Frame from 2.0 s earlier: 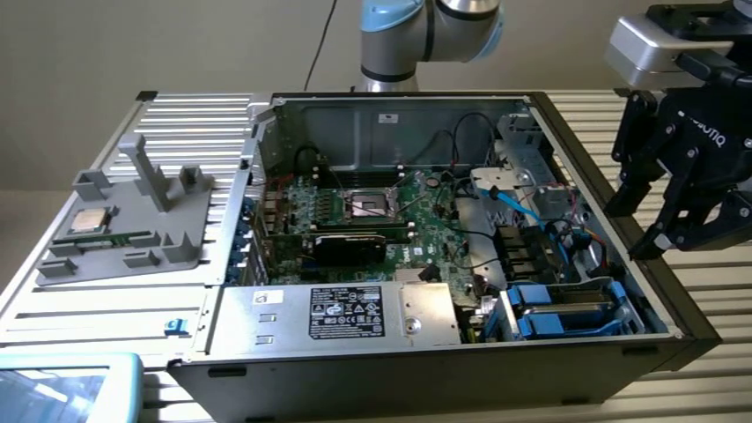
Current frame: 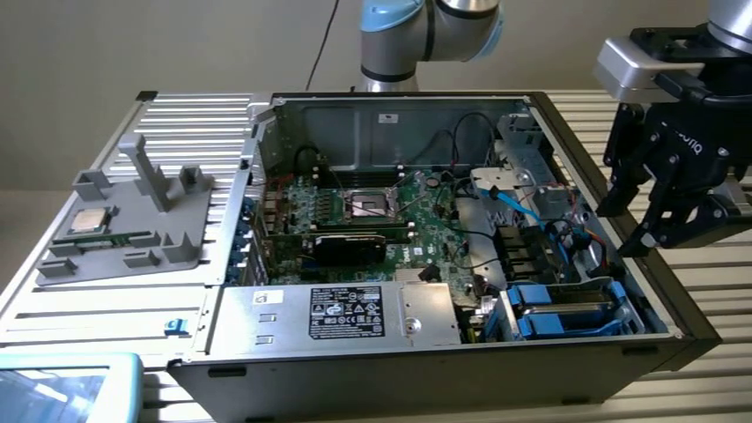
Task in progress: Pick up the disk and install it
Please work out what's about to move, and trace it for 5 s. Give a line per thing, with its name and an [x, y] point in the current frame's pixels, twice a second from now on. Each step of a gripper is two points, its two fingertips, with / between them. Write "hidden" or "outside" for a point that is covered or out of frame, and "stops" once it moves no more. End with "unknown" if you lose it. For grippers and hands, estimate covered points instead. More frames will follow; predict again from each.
gripper: [611, 213]/[634, 248] [604, 213]/[626, 247] [601, 214]/[621, 248] [601, 214]/[621, 248] [594, 214]/[612, 247] [587, 216]/[604, 249] [583, 218]/[598, 251] [580, 219]/[593, 252] [577, 219]/[589, 252] stops

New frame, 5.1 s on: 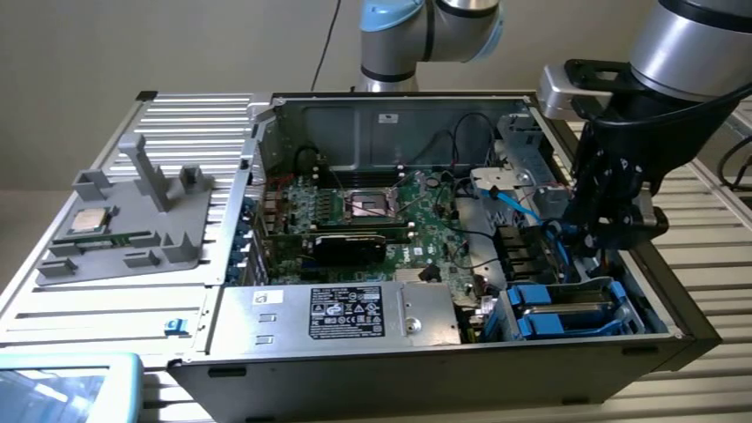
gripper: [574, 219]/[584, 250] [575, 225]/[581, 245] [575, 221]/[581, 241] [574, 219]/[581, 239] [573, 220]/[579, 240] [571, 222]/[578, 242] [573, 223]/[579, 243] [571, 224]/[578, 244] [569, 228]/[575, 248] [567, 232]/[573, 252] [568, 237]/[574, 257]

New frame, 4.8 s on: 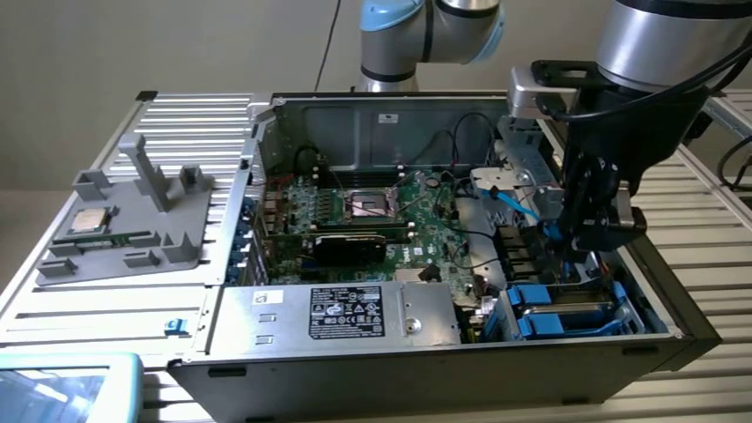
gripper: [567, 235]/[573, 255] [567, 238]/[573, 258] [567, 238]/[572, 258] [567, 238]/[572, 258] [566, 234]/[574, 261] [567, 227]/[578, 262] [578, 217]/[590, 251] [588, 204]/[602, 239] [600, 198]/[616, 234] [605, 202]/[621, 240] [605, 202]/[621, 240]

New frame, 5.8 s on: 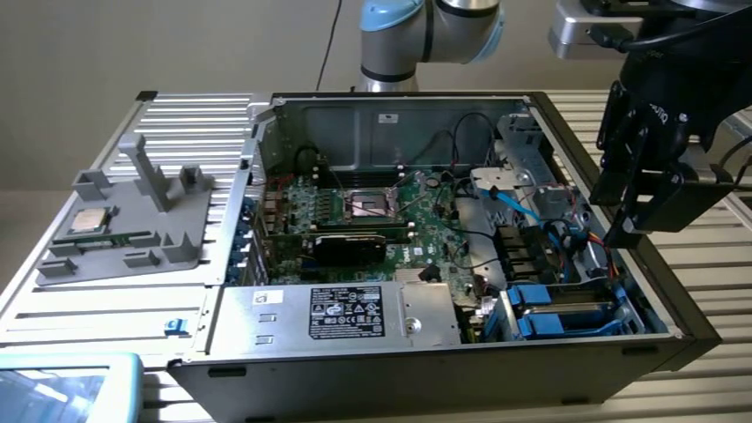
gripper: [605, 202]/[621, 240] [605, 204]/[622, 242] [604, 209]/[620, 248] [591, 208]/[607, 248] [588, 206]/[604, 248] [587, 210]/[604, 251] [586, 211]/[605, 252] [588, 209]/[610, 251] [591, 208]/[615, 250] [595, 208]/[622, 250] [596, 209]/[625, 250]

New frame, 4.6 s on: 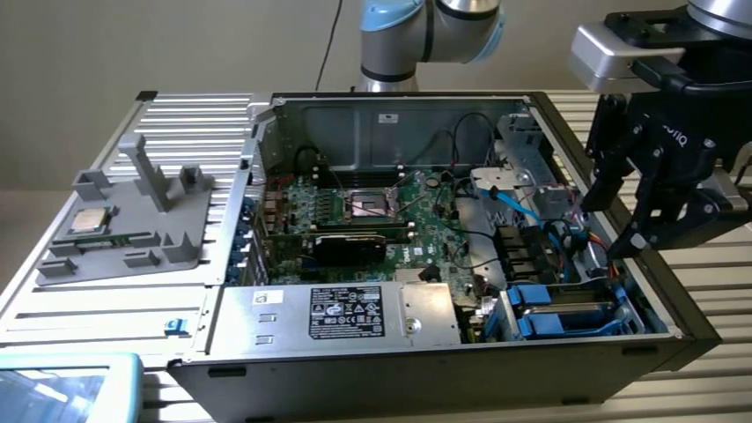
gripper: [596, 208]/[624, 249] [595, 209]/[625, 250] [591, 209]/[624, 250] [590, 210]/[624, 250] [590, 211]/[624, 252] [595, 212]/[628, 255] [602, 223]/[636, 268] [607, 236]/[643, 283] [604, 244]/[639, 291] [609, 247]/[644, 295] [605, 251]/[639, 298]

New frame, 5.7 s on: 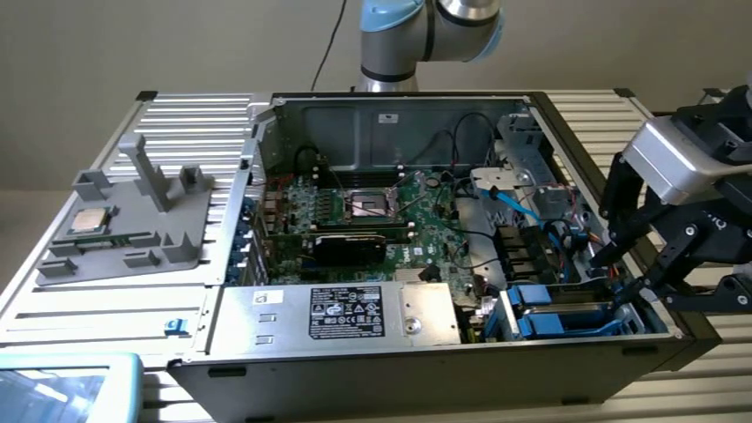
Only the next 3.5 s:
gripper: [604, 259]/[630, 296] [603, 264]/[625, 295] [594, 262]/[614, 293] [587, 255]/[606, 286] [588, 255]/[606, 286] [590, 258]/[608, 289] [597, 261]/[616, 292] [596, 264]/[615, 296]

